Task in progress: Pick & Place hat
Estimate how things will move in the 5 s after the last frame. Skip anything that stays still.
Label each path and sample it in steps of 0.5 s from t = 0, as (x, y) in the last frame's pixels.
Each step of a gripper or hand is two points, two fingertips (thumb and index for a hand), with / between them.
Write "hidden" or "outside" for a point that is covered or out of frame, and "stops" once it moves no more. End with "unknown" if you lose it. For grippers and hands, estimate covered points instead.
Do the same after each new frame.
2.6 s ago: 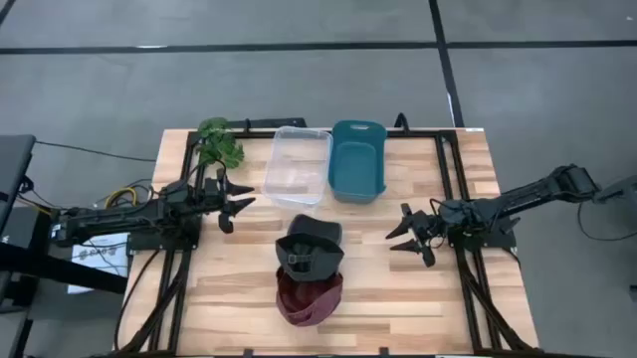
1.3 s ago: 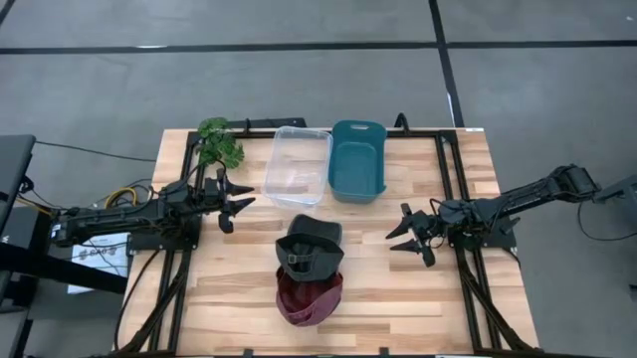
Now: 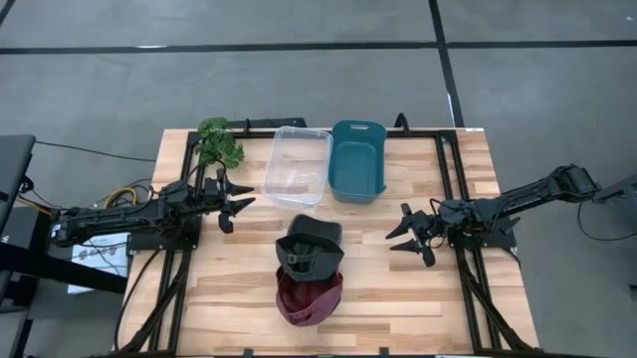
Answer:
robot's left gripper: (254, 190)/(255, 199) (254, 191)/(255, 199) (254, 190)/(255, 199) (254, 190)/(255, 199) (253, 188)/(254, 196) (253, 191)/(253, 200) (264, 220)/(261, 228) (269, 231)/(265, 240) stops
robot's right gripper: (390, 249)/(386, 239) (390, 249)/(386, 239) (390, 249)/(386, 239) (389, 247)/(385, 237) (400, 235)/(395, 224) (392, 216)/(389, 204) (359, 227)/(357, 215) (343, 236)/(342, 224) (348, 248)/(345, 237) stops

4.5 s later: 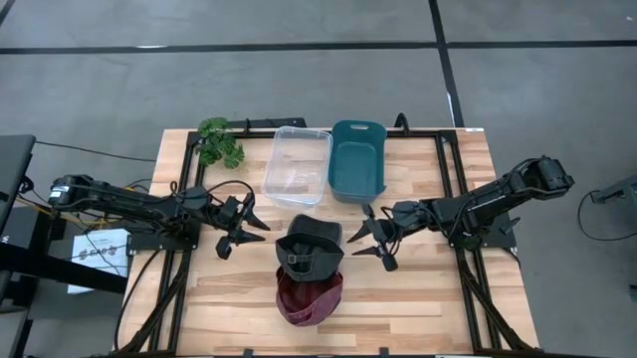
dark gray cap: (310, 248) (310, 248) (310, 248) (310, 248) (309, 249) (308, 249) (307, 249) (312, 238) (320, 225) (322, 217) (326, 227)
robot's left gripper: (270, 231)/(265, 239) (269, 230)/(265, 239) (267, 234)/(263, 243) (268, 234)/(263, 243) (268, 234)/(263, 243) (268, 234)/(263, 243) (268, 234)/(263, 243) (269, 230)/(265, 239) (269, 229)/(265, 238) (272, 222)/(269, 232) (287, 223)/(285, 232)
robot's right gripper: (352, 254)/(348, 244) (349, 250)/(346, 240) (338, 256)/(335, 245) (336, 265)/(332, 255) (339, 273)/(334, 264) (337, 268)/(336, 267) (330, 264)/(330, 263) (320, 240)/(320, 240) (330, 221)/(330, 221) (348, 215)/(348, 215) (353, 218)/(353, 218)

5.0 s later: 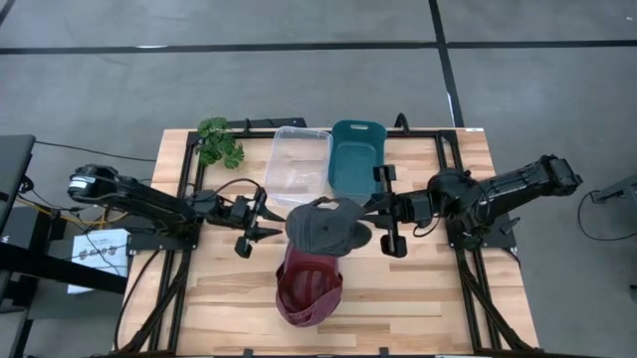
dark gray cap: (326, 227) (328, 228) (329, 228) (329, 228) (328, 226) (322, 223) (311, 219) (299, 215) (297, 219) (297, 224) (297, 230)
robot's left gripper: (287, 223)/(285, 232) (309, 220)/(306, 231) (316, 230)/(312, 240) (316, 229)/(313, 239) (314, 234)/(314, 235) (315, 236)/(315, 237) (299, 242)/(299, 242) (284, 239)/(284, 239) (283, 242)/(283, 243) stops
robot's right gripper: (353, 218)/(353, 218) (354, 217)/(354, 217) (354, 218)/(354, 218) (354, 218)/(354, 218) (353, 218)/(353, 218) (344, 215)/(343, 210) (345, 217)/(344, 203) (356, 210)/(357, 197) (335, 200)/(335, 200) (304, 189)/(304, 189) (309, 229)/(309, 229)

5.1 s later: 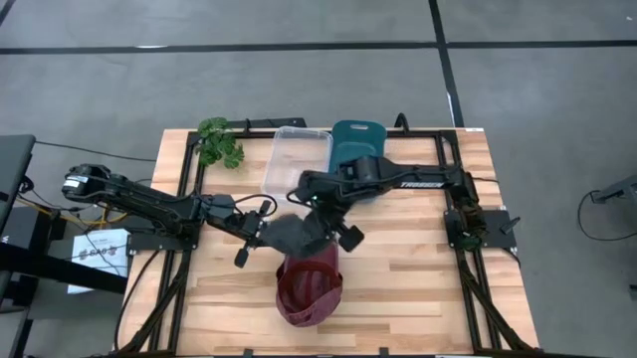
robot's right gripper: (316, 236)/(316, 236) (304, 230)/(304, 230) (278, 153)/(278, 153) (279, 151)/(279, 151) (290, 175)/(290, 175) (285, 195)/(285, 195) (279, 195)/(279, 195) (281, 195)/(281, 195) (283, 164)/(283, 164) (312, 102)/(312, 102) (338, 139)/(338, 139)

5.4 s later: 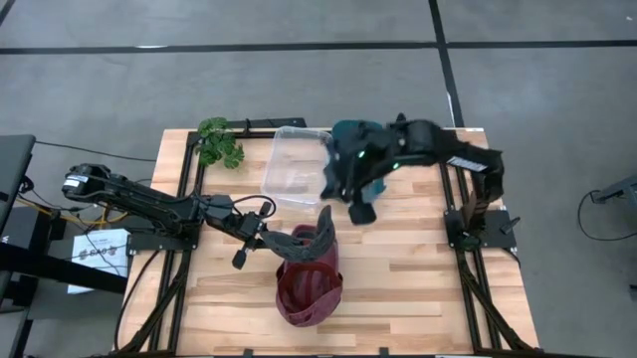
dark gray cap: (302, 239) (301, 240) (300, 242) (301, 244) (304, 242) (315, 230) (333, 198) (347, 165) (355, 142) (365, 133) (361, 142)
robot's left gripper: (282, 248)/(282, 249) (282, 248)/(282, 249) (283, 248)/(282, 249) (283, 248)/(282, 249) (285, 243)/(284, 244) (288, 233)/(285, 241) stops
robot's right gripper: (322, 202)/(321, 200) (318, 239)/(315, 232) (314, 244)/(310, 238) (319, 246)/(316, 243) (319, 244)/(319, 244) (324, 228)/(324, 228) (341, 178)/(341, 178) (352, 142)/(352, 142) (360, 123)/(360, 123) (367, 116)/(367, 116) (361, 122)/(361, 122)

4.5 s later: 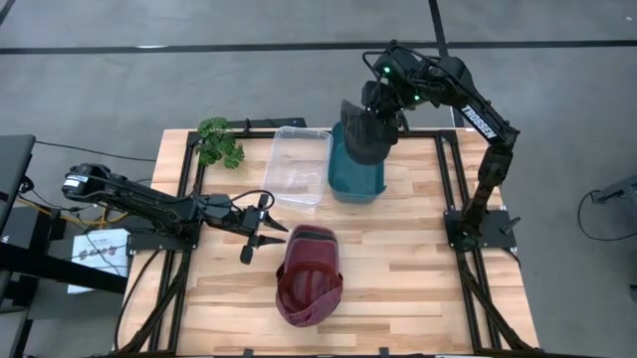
dark gray cap: (365, 133) (361, 142) stops
human hand: outside outside (403, 356)/(403, 351) (406, 352)/(401, 340) (414, 347)/(410, 332) (416, 346)/(412, 329) (417, 345)/(413, 327) (417, 346)/(413, 329) (418, 346)/(414, 328) (421, 349)/(417, 332) (428, 354)/(427, 339)
robot's right gripper: (367, 116)/(367, 116) (361, 122)/(361, 122) (355, 126)/(355, 126) (359, 131)/(359, 131) (365, 125)/(365, 125) (366, 123)/(366, 123) (366, 126)/(367, 122) (366, 126)/(367, 120) (366, 126)/(368, 117) (369, 126)/(372, 112) (372, 115)/(376, 100)

